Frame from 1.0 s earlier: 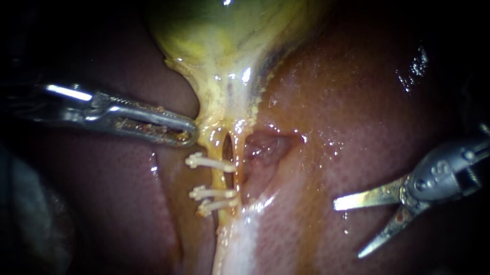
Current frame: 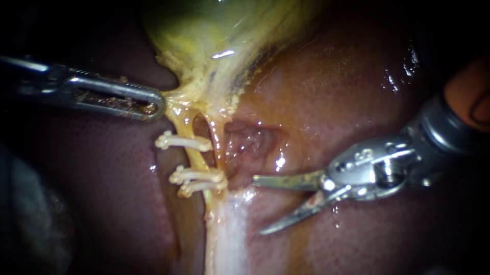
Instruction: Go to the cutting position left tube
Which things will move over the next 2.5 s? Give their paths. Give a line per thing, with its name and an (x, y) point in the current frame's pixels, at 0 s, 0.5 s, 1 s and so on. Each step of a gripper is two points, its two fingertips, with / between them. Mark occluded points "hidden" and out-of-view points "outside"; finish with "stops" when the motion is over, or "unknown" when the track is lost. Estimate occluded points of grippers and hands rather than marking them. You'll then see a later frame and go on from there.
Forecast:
right gripper: (252, 180)/(259, 233) (233, 168)/(234, 219) (214, 156)/(208, 205) (193, 147)/(184, 195) (168, 154)/(165, 199) (149, 153)/(145, 193)

